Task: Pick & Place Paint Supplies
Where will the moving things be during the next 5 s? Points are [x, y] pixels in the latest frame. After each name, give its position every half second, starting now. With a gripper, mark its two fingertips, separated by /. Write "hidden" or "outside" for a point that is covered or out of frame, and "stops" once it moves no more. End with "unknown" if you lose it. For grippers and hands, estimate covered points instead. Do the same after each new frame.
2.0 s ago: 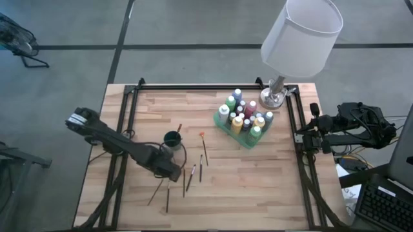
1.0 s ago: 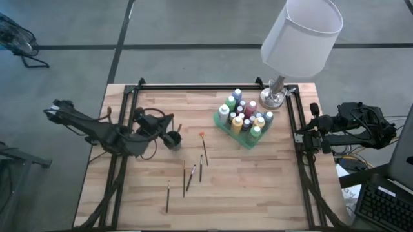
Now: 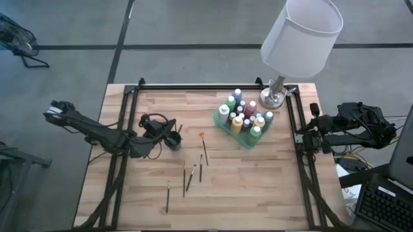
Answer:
thin fan paintbrush: [176, 127] [176, 133] [177, 137] stops
robot's left gripper: [176, 120]/[176, 120] [177, 127]/[177, 127] [177, 131]/[178, 131] [181, 133]/[183, 138] [180, 148]/[182, 153] [178, 168]/[180, 172] [175, 178]/[179, 180] [178, 170]/[182, 171] [180, 167]/[184, 168] [189, 158]/[193, 159] [191, 163]/[193, 163]

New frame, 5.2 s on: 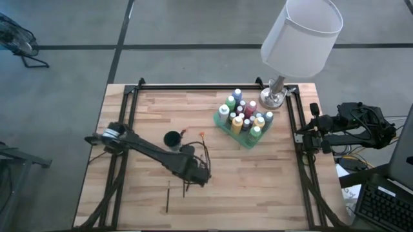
slim paintbrush with gold ferrule: [184, 179] [184, 179] [184, 179] [184, 179] [184, 179] [184, 179] [184, 179] [183, 179] [183, 179] [185, 179] [191, 170]
robot's left gripper: [188, 161]/[190, 162] [182, 164]/[187, 165] [184, 164]/[189, 164] [184, 161]/[189, 161] [183, 160]/[188, 160] [182, 163]/[186, 163] [182, 165]/[185, 165] [183, 163]/[186, 163] [185, 163]/[185, 163] [189, 164]/[189, 164] [204, 159]/[204, 159]

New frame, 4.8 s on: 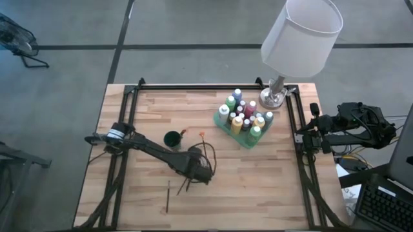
slim paintbrush with gold ferrule: [187, 179] [195, 161] [189, 141] [176, 135] [170, 136] [170, 136] [171, 135] [174, 136] stops
robot's left gripper: [195, 164]/[195, 164] [210, 149]/[210, 149] [198, 129]/[198, 129] [174, 127]/[174, 127] [170, 131]/[170, 131] [169, 131]/[169, 131] [172, 131]/[172, 131] [176, 132]/[176, 132] [176, 127]/[178, 133] [181, 122]/[183, 128] [182, 143]/[182, 149]

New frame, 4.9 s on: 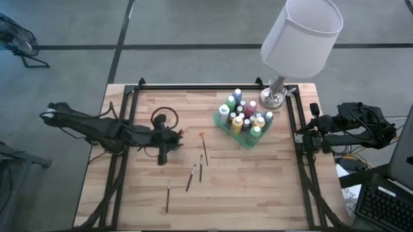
black paintbrush with narrow tip: [168, 197] [168, 197] [168, 197] [168, 197] [168, 197] [168, 197] [168, 197] [168, 196] [168, 196] [170, 182] [172, 159]
robot's left gripper: [183, 137]/[184, 144] [180, 167]/[181, 174] [175, 189]/[177, 192] [173, 186]/[177, 187] [166, 180]/[171, 181] [167, 179]/[171, 179] [169, 182]/[173, 183] [169, 182]/[172, 182] [172, 182]/[172, 182] [182, 173]/[182, 173] [184, 154]/[184, 154]

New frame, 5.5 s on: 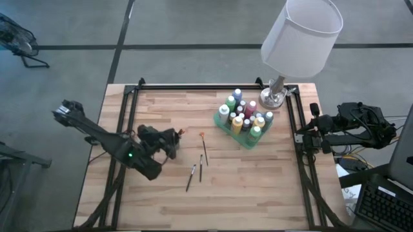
black paintbrush with narrow tip: [174, 136] [163, 125] [165, 130] [170, 135] [170, 135] [172, 136] stops
robot's left gripper: [174, 130]/[174, 130] [160, 117]/[160, 117] [164, 125]/[164, 125] [169, 129]/[169, 129] [171, 130]/[171, 130] [171, 127]/[174, 130] [184, 141]/[185, 146] [198, 155]/[200, 161] [210, 165]/[213, 169] [203, 160]/[207, 163] [196, 161]/[200, 164]

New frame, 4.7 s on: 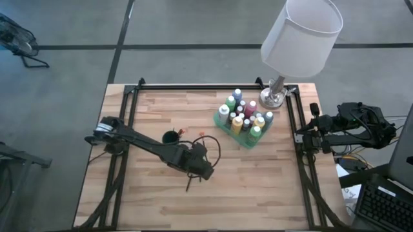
robot's left gripper: [202, 160]/[205, 163] [195, 161]/[198, 164] [197, 167]/[199, 169] [198, 168]/[200, 170] [194, 164]/[200, 169] [192, 166]/[198, 169] [193, 165]/[198, 168] [194, 163]/[199, 166] [195, 165]/[197, 166] [196, 166]/[196, 166] [204, 161]/[204, 161]

